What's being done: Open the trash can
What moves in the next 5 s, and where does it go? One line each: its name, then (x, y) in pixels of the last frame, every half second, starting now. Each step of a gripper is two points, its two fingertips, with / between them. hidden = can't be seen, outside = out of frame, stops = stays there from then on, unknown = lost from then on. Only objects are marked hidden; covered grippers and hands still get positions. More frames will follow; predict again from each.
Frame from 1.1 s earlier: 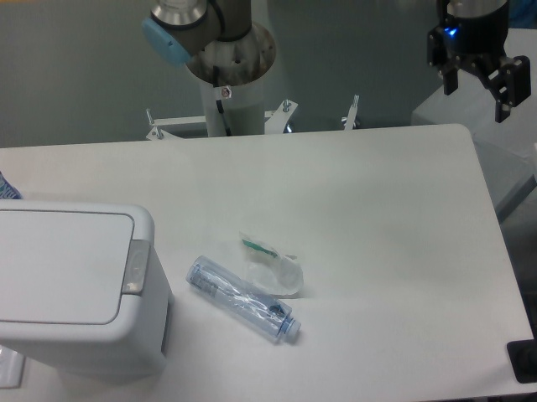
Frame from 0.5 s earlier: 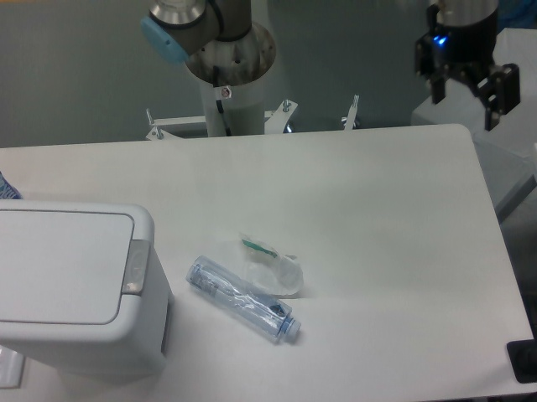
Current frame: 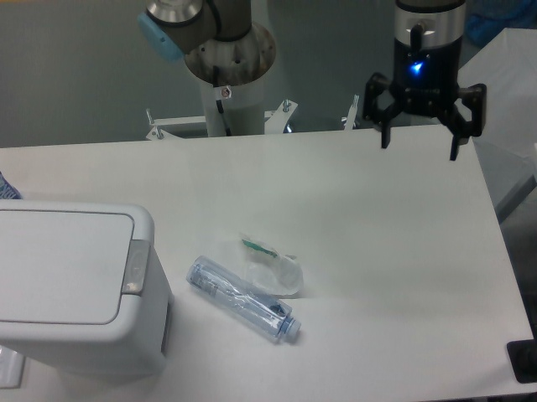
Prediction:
gripper: (454, 155)/(391, 143) (408, 181)/(340, 176) (347, 209)/(278, 205) (272, 252)/(203, 243) (234, 270)/(167, 258) (218, 278)/(150, 269) (212, 283)/(145, 274) (208, 285)/(142, 276) (208, 286)/(142, 276) (209, 287)/(143, 278) (208, 288)/(138, 278)

